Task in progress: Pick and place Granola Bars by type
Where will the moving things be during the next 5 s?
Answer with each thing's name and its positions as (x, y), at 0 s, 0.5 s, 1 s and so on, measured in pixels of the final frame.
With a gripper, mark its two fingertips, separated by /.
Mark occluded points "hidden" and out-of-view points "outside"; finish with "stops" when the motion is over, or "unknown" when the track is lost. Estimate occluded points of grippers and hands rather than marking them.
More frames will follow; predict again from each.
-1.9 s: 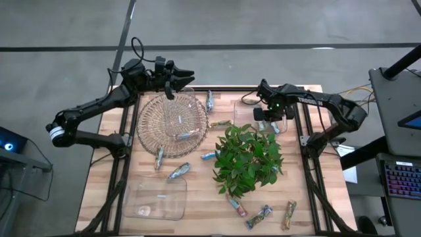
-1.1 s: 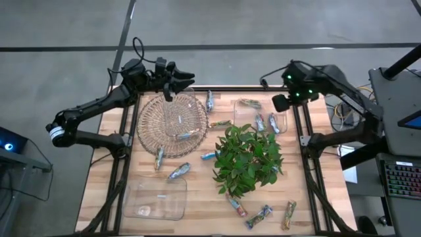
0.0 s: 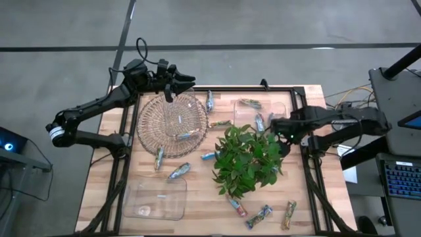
blue granola bar: (270, 167) (270, 167) (270, 167) (270, 167) hidden hidden hidden hidden (293, 145) (284, 133) (273, 121)
robot's right gripper: (282, 149)/(291, 141) (271, 159)/(279, 151) (268, 167)/(275, 158) (266, 166)/(273, 157) (267, 167)/(273, 160) (270, 166)/(271, 165) (273, 164)/(273, 164) (287, 155)/(287, 155) (295, 151)/(295, 151) (287, 135)/(287, 135) (271, 111)/(271, 111)

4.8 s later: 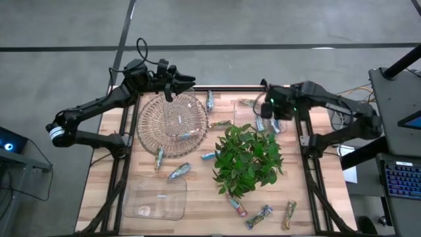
blue granola bar: (276, 121) (268, 121) (262, 122) (258, 124) (257, 125) stops
robot's right gripper: (277, 119)/(277, 119) (269, 112)/(269, 112) (262, 116)/(262, 116) (258, 125)/(258, 125) (256, 127)/(257, 127) (255, 125)/(259, 125) (261, 120)/(266, 119) (279, 137)/(285, 136) (298, 160)/(304, 158) (309, 179)/(314, 175) (295, 200)/(300, 196)

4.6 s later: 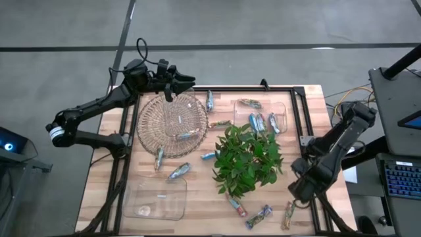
robot's right gripper: (306, 185)/(311, 181) (290, 207)/(295, 203) (258, 224)/(263, 220) (241, 219)/(248, 214) (239, 214)/(245, 209) (236, 213)/(242, 209) (241, 215)/(241, 215) (260, 220)/(260, 220) (286, 202)/(286, 202) (297, 175)/(297, 175) (296, 148)/(297, 148)

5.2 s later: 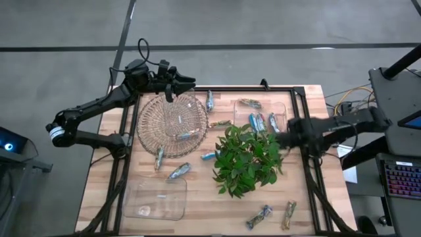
blue and red granola bar: hidden (272, 113) (258, 110) (252, 116) (249, 121) (248, 123) stops
robot's right gripper: (296, 141)/(296, 141) (279, 115)/(279, 115) (257, 115)/(257, 115) (253, 123)/(253, 123) (251, 129)/(251, 129) (250, 130)/(252, 129) (250, 125)/(255, 124) (250, 113)/(252, 108) (238, 110)/(238, 100) (232, 129)/(229, 120) (227, 142)/(223, 133)

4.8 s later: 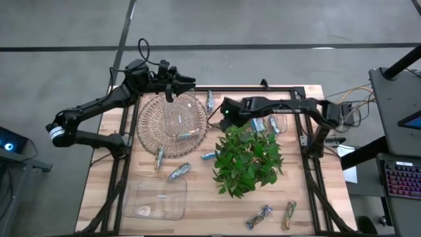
blue granola bar: (212, 155) (212, 155) (212, 155) (212, 155) (212, 155) (213, 154) (214, 149) (216, 119) (234, 115) (241, 118) (241, 119)
robot's right gripper: (229, 140)/(225, 130) (224, 145)/(220, 135) (224, 153)/(219, 144) (222, 156)/(218, 148) (223, 158)/(219, 151) (222, 155)/(221, 154) (224, 150)/(224, 150) (222, 125)/(222, 125) (241, 108)/(241, 108) (247, 115)/(247, 115) (247, 118)/(247, 118)

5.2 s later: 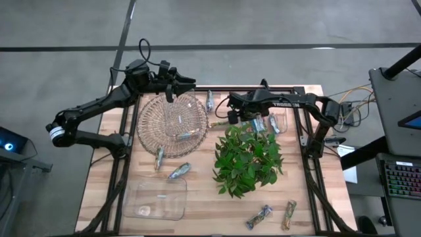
blue granola bar: (241, 120) (239, 124) (240, 122) hidden hidden hidden (243, 134) stops
robot's right gripper: (245, 118)/(245, 118) (241, 127)/(241, 127) (244, 121)/(245, 121) (246, 131)/(246, 131) (243, 138)/(243, 138) (242, 140)/(244, 139) (242, 125)/(245, 122) (249, 111)/(252, 105) (254, 97)/(257, 91) (253, 104)/(256, 98) (255, 108)/(258, 103)

